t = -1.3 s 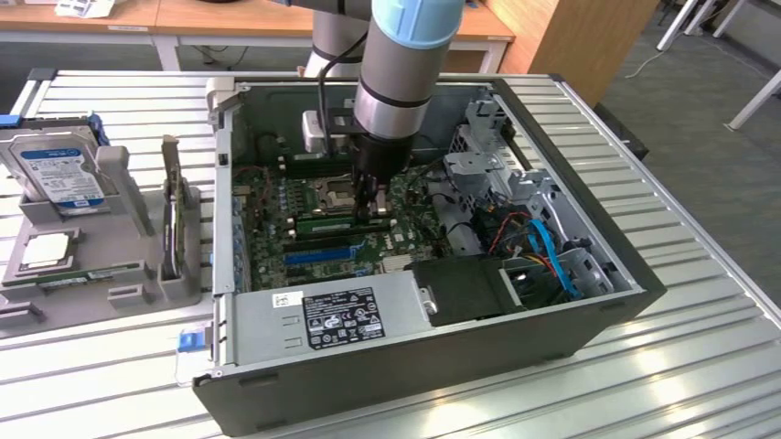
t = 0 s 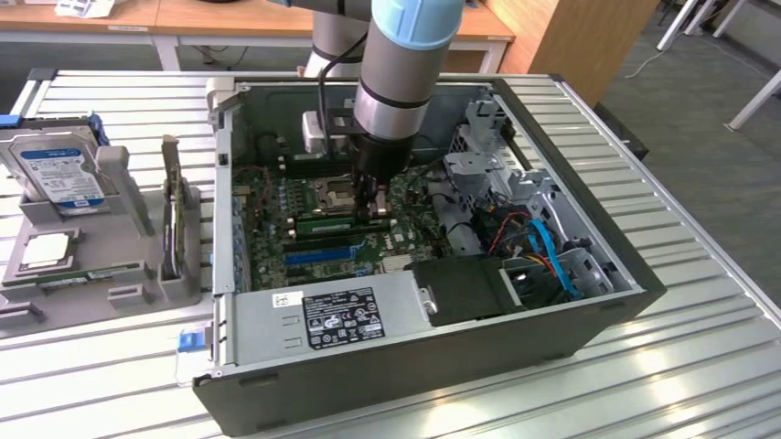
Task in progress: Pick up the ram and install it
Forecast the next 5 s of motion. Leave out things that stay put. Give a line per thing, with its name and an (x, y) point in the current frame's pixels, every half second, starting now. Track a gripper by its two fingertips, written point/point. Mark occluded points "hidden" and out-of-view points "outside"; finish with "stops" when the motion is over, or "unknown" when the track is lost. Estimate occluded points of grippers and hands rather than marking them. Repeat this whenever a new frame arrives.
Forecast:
black robot gripper: (362, 222)/(362, 217) (362, 222)/(362, 217) (362, 221)/(362, 216) (362, 221)/(362, 216) (363, 218)/(363, 213) (364, 210)/(364, 205) (365, 201)/(365, 196) (366, 191)/(366, 187) (366, 183)/(366, 178) (366, 177)/(366, 172) (366, 175)/(366, 170)

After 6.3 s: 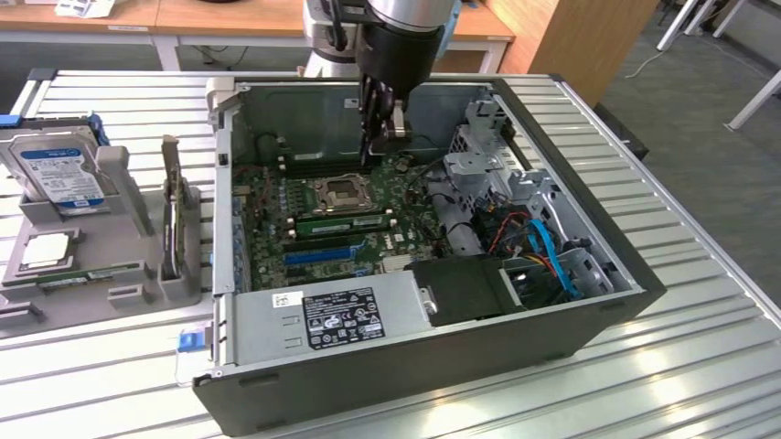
black robot gripper: (366, 168)/(366, 163) (368, 167)/(368, 162) (370, 166)/(370, 162) (372, 166)/(372, 161) (373, 165)/(373, 160) (379, 164)/(379, 159) (384, 164)/(384, 159) (389, 164)/(389, 159) (394, 163)/(394, 159) (394, 167)/(394, 162) (394, 170)/(394, 165)

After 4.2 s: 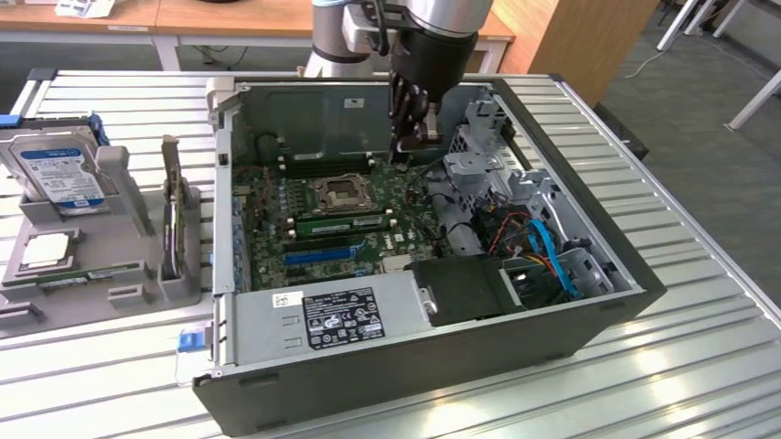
black robot gripper: (394, 165)/(394, 160) (394, 168)/(394, 163) (394, 172)/(394, 167) (394, 176)/(394, 171) (394, 179)/(394, 174) (393, 182)/(393, 177) (392, 185)/(392, 180) (392, 188)/(392, 183) (391, 191)/(391, 186) stops

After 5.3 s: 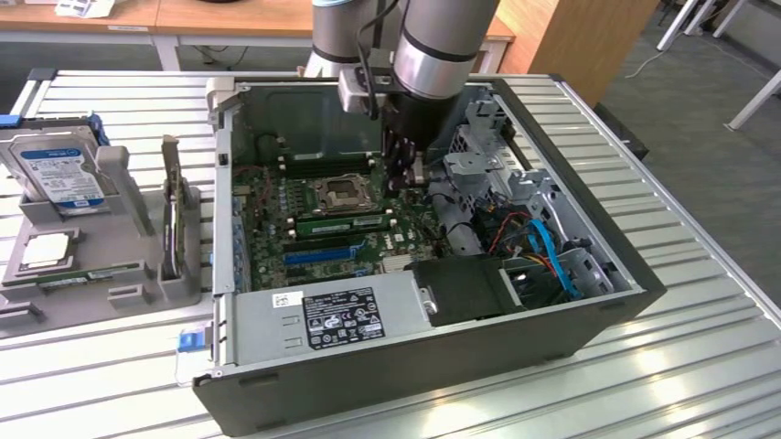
black robot gripper: (389, 198)/(389, 193) (389, 201)/(389, 196) (388, 203)/(388, 199) (387, 206)/(387, 201) (387, 209)/(387, 204) stops

